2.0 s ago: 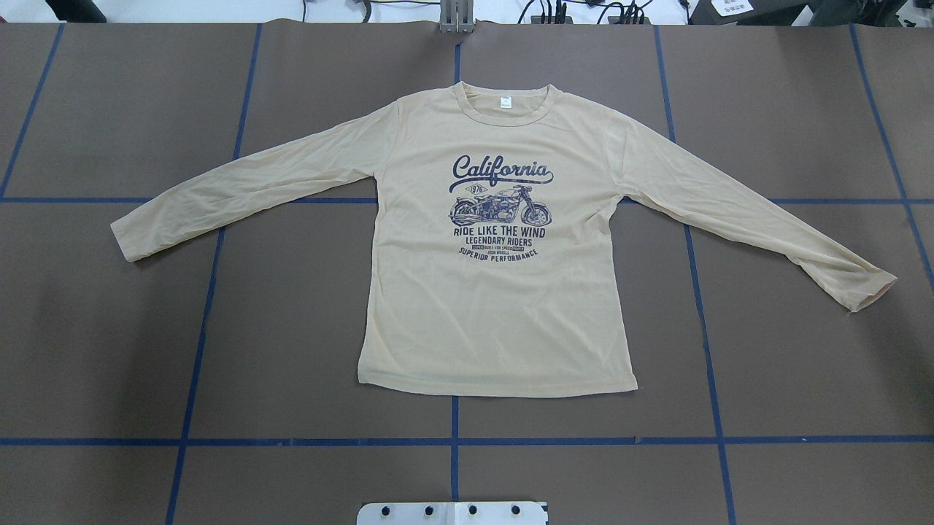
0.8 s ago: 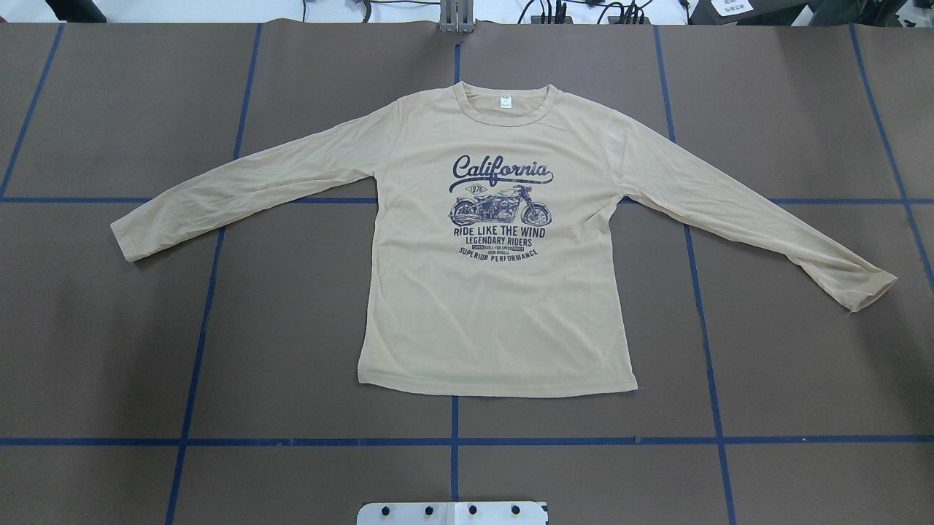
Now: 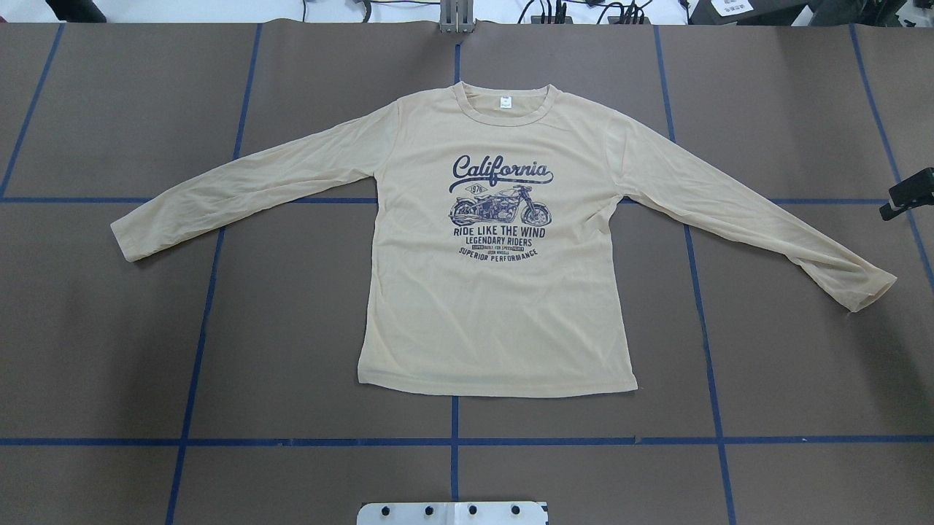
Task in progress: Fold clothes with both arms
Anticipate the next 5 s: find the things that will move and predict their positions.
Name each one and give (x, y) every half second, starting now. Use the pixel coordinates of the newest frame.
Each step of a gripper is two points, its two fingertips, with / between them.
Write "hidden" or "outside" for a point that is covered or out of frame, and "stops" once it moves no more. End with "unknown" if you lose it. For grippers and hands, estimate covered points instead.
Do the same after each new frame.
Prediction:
cream long-sleeve printed shirt: (499, 233) (499, 233) (499, 233) (499, 233) (499, 233) (499, 233) (498, 233) (495, 232) (484, 230) (466, 230) (458, 232)
robot's right gripper: (885, 215)/outside (873, 209)/(924, 220) (878, 232)/(927, 248) (872, 258)/(919, 272) (871, 268)/(915, 282) (879, 277)/(898, 283) (885, 277)/(885, 277) (849, 244)/(849, 244) (724, 182)/(724, 182) (551, 140)/(552, 140) (416, 110)/(416, 110)

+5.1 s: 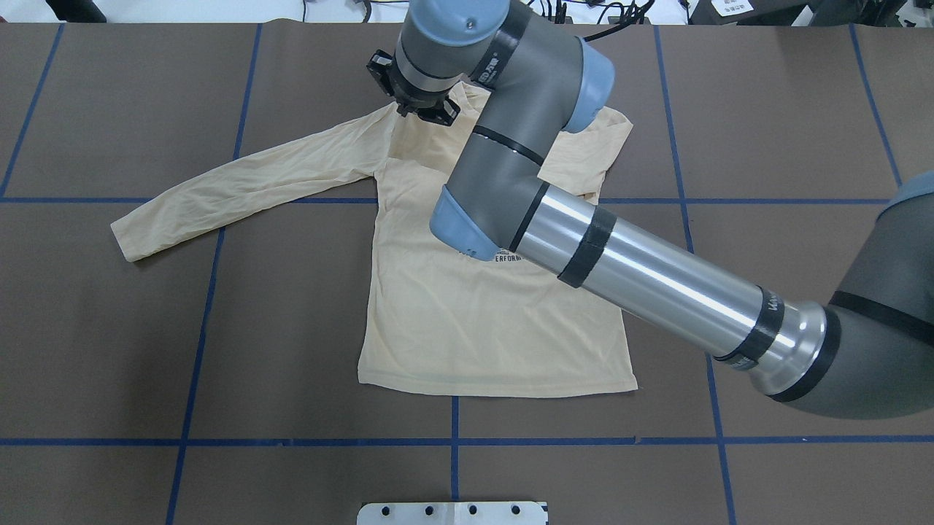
cream long-sleeve printed shirt: (457, 232) (454, 233) (454, 233) (454, 233) (454, 233) (454, 233) (454, 233) (454, 233) (455, 233) (467, 234) (483, 238)
robot's left gripper: outside outside outside (16, 207)/(60, 215) (85, 211)/(120, 217) (107, 219)/(129, 222) (108, 225)/(127, 228) (116, 229)/(127, 231) (135, 228)/(135, 228) (221, 181)/(222, 181) (381, 101)/(381, 101)
robot's right gripper: (404, 111)/(404, 112) (355, 116)/(355, 116) (336, 108)/(343, 114) (312, 68)/(357, 106) (391, 49)/(435, 91) (441, 63)/(483, 105) (449, 66)/(490, 108) (451, 67)/(492, 108) (471, 67)/(512, 109) (606, 71)/(648, 109) (718, 109)/(764, 136)

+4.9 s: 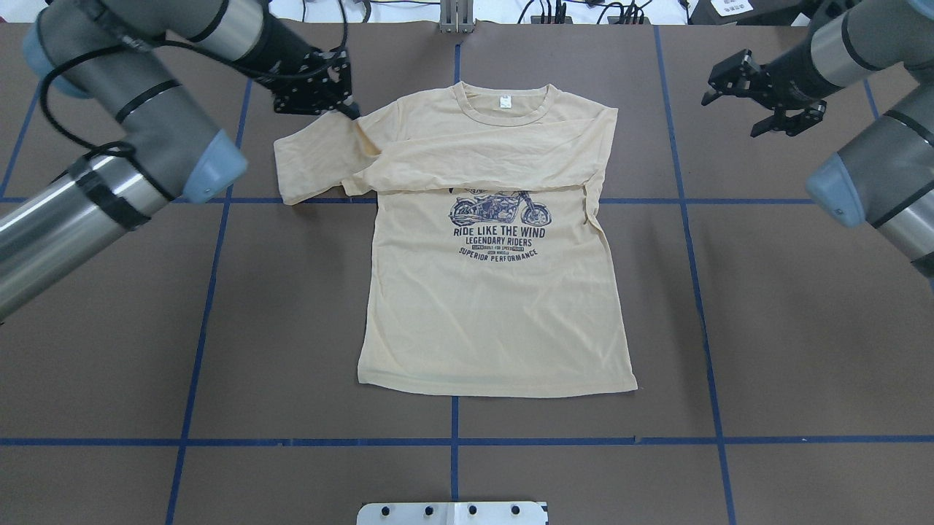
robot's left gripper: (361, 111)/(361, 111) (498, 71)/(499, 71) (552, 70)/(552, 70) (581, 84)/(581, 84) (605, 99)/(605, 99) (608, 106)/(618, 90) (602, 121)/(640, 72) (506, 162)/(553, 126) (329, 189)/(378, 176) (263, 207)/(308, 202) (260, 207)/(305, 202)
robot's right gripper: (708, 103)/(753, 131) (767, 146)/(814, 164) (779, 161)/(827, 177) (779, 163)/(826, 179) (776, 160)/(824, 176) (775, 160)/(823, 175) (751, 155)/(797, 176) (676, 208)/(721, 238) (626, 300)/(670, 332) (617, 351)/(657, 381) (616, 367)/(652, 394)

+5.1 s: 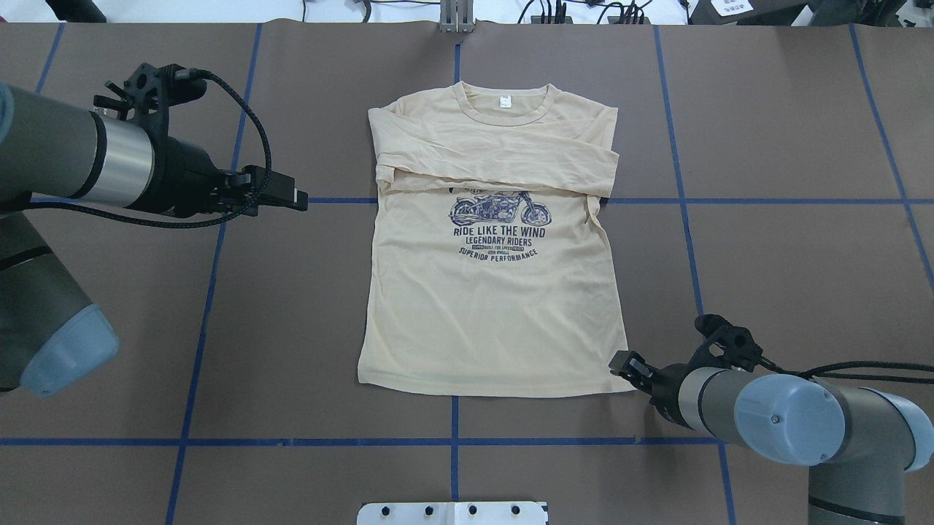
robot's left gripper: (260, 207)/(305, 202) (259, 208)/(305, 203) (258, 205)/(303, 200) (258, 206)/(303, 201) (269, 224)/(315, 207) (309, 313)/(354, 291) (334, 365)/(373, 349) (351, 372)/(379, 360) (358, 385)/(382, 375) (365, 388)/(379, 382) (371, 384)/(371, 384)
robot's right gripper: (616, 368)/(652, 395) (617, 372)/(649, 396) (624, 377)/(640, 389) (633, 382)/(633, 382) (635, 387)/(635, 387) stops

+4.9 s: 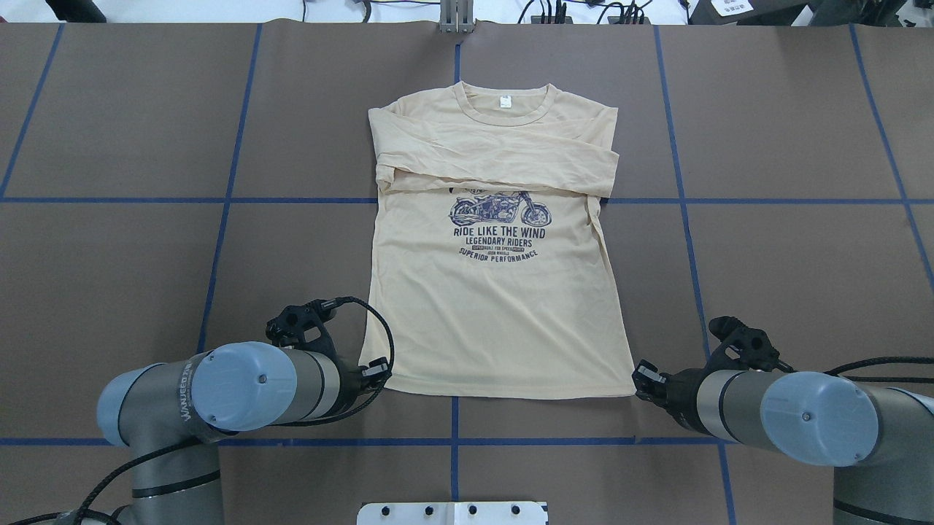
cream long-sleeve printed shirt: (495, 245) (495, 245) (495, 245) (495, 245) (496, 245) (497, 245) (501, 258) (502, 294) (501, 322) (503, 334) (497, 277)
robot's left gripper: (371, 384)/(371, 384) (358, 389)/(373, 382) (355, 389)/(374, 381) (356, 387)/(374, 379) (368, 378)/(372, 377) (377, 370)/(378, 370) (376, 391)/(377, 391) (367, 443)/(367, 443) (344, 459)/(344, 459) (341, 455)/(342, 455) (355, 322)/(356, 322)
robot's right gripper: (641, 390)/(641, 390) (644, 389)/(644, 389) (645, 389)/(645, 389) (647, 389)/(647, 389) (648, 388)/(648, 388) (648, 388)/(648, 388) (662, 396)/(662, 396) (673, 434)/(673, 434) (682, 475)/(682, 475) (693, 477)/(693, 477) (679, 342)/(679, 342)

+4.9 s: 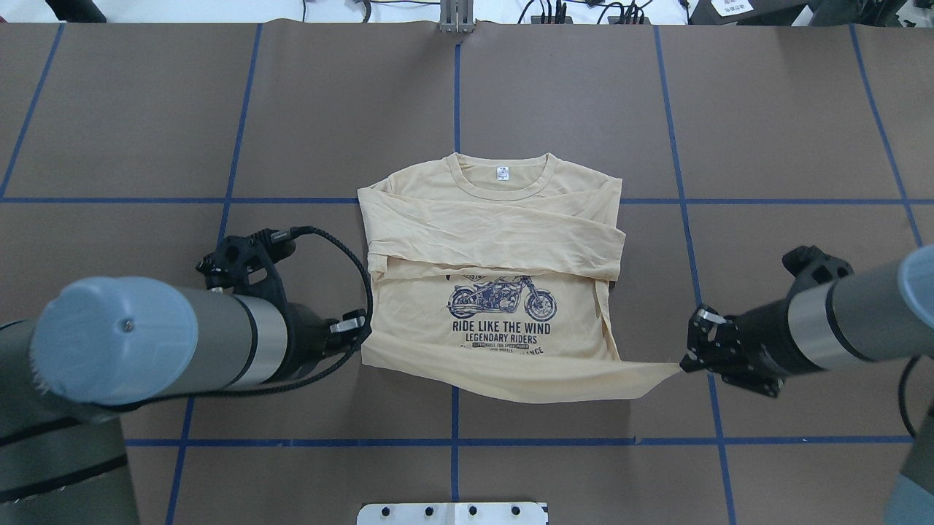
cream long-sleeve printed shirt: (498, 280) (494, 250) (493, 241) stops
robot's left gripper: (354, 340)/(354, 340) (349, 221)/(349, 221) (355, 176)/(355, 176) (361, 172)/(361, 172) (361, 175)/(361, 175) (350, 172)/(373, 161) (328, 172)/(358, 158) (318, 177)/(349, 163) stops
robot's right gripper: (684, 361)/(684, 361) (663, 234)/(663, 234) (649, 197)/(649, 197) (621, 183)/(621, 183) (614, 175)/(614, 175) (605, 166)/(606, 166) (587, 197)/(618, 216) (575, 273)/(605, 300) (594, 290)/(613, 319) stops

